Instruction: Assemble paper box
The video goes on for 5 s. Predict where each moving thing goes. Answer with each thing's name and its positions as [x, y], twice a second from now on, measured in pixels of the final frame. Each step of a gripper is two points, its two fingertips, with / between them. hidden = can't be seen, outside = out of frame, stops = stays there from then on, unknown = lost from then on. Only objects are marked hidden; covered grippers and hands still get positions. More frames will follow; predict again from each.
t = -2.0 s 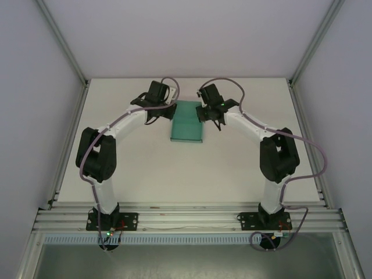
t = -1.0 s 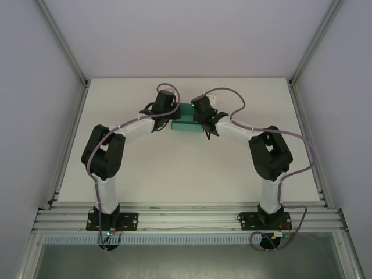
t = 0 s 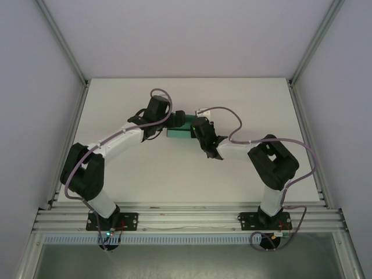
green paper box: [183, 127] [184, 134] [184, 133] [185, 132] [185, 132] [183, 130] [181, 130] [181, 130] [185, 126] [192, 124] [195, 127]
robot's left gripper: [163, 115]/[182, 115] [154, 109]/[172, 105] [163, 126]/[174, 122] [166, 129]/[175, 126] [169, 129]/[177, 127] [168, 126]/[171, 125] [168, 125]/[169, 124] [167, 126]/[169, 124] [160, 110]/[174, 112] [181, 118]/[189, 138] [180, 116]/[185, 136]
robot's right gripper: [195, 122]/[195, 121] [194, 124]/[196, 123] [190, 133]/[198, 129] [193, 144]/[209, 136] [201, 135]/[220, 131] [195, 124]/[211, 126] [187, 125]/[199, 130] [185, 124]/[192, 128] [189, 121]/[193, 125] [199, 117]/[202, 123] [200, 122]/[203, 129]

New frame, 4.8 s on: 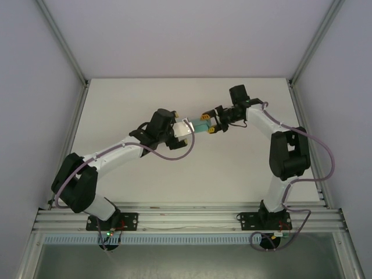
green paper box: [194, 127] [196, 127] [197, 125] [193, 136] [191, 145] [191, 144] [191, 145] [192, 143] stops
robot's left gripper: [180, 117]/[186, 138] [182, 121]/[185, 133] [185, 122]/[187, 130] [181, 135]/[181, 143] [180, 141]/[180, 148] [182, 141]/[181, 148] [182, 141]/[181, 148] [183, 139]/[183, 147] [183, 137]/[184, 145] stops
robot's right gripper: [199, 120]/[203, 127] [201, 121]/[204, 128] [199, 118]/[204, 131] [227, 107]/[240, 119] [225, 120]/[241, 117] [202, 134]/[209, 128] [203, 136]/[207, 133] [205, 134]/[205, 134] stops

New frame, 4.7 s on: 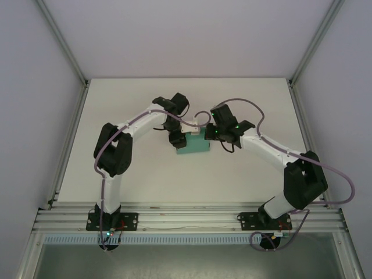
robot's left gripper: [184, 137]/[184, 145] [184, 136]/[185, 145] [185, 129]/[188, 144] [166, 126]/[177, 137] [170, 132]/[176, 136] [174, 133]/[175, 133] [175, 137]/[175, 137] [176, 138]/[176, 138] stops
robot's right gripper: [205, 132]/[205, 132] [205, 133]/[206, 133] [205, 133]/[205, 133] [204, 134]/[204, 134] [204, 135]/[204, 135] [205, 136]/[205, 136] [204, 139]/[204, 139] [205, 139]/[205, 139] [205, 139]/[206, 139] [197, 139]/[208, 135] [203, 132]/[212, 131]

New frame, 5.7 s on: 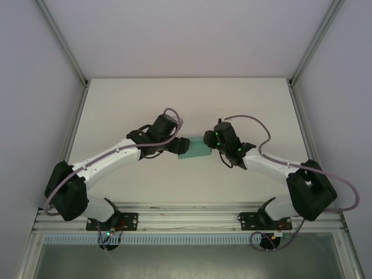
robot's left gripper: [172, 138]/[187, 144] [169, 133]/[182, 135] [177, 142]/[180, 142] [179, 141]/[180, 141] [172, 126]/[183, 127] [133, 115]/[153, 111] [124, 124]/[144, 120] [122, 127]/[142, 122] [119, 129]/[139, 124] [116, 130]/[137, 125] [103, 132]/[124, 126]
robot's right gripper: [204, 136]/[210, 136] [203, 136]/[209, 135] [205, 137]/[207, 137] [207, 135]/[208, 135] [198, 127]/[206, 126] [187, 140]/[194, 120] [192, 148]/[188, 131] [189, 146]/[187, 137] [191, 141]/[189, 129] [197, 156]/[195, 135] [228, 127]/[248, 116]

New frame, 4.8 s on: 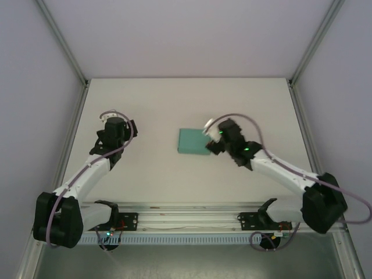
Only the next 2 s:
robot's left gripper: [109, 127]/[130, 122] [104, 134]/[125, 129] [105, 130]/[125, 126] stops
robot's right gripper: [208, 143]/[218, 123] [244, 130]/[265, 127] [253, 128]/[273, 132] stops

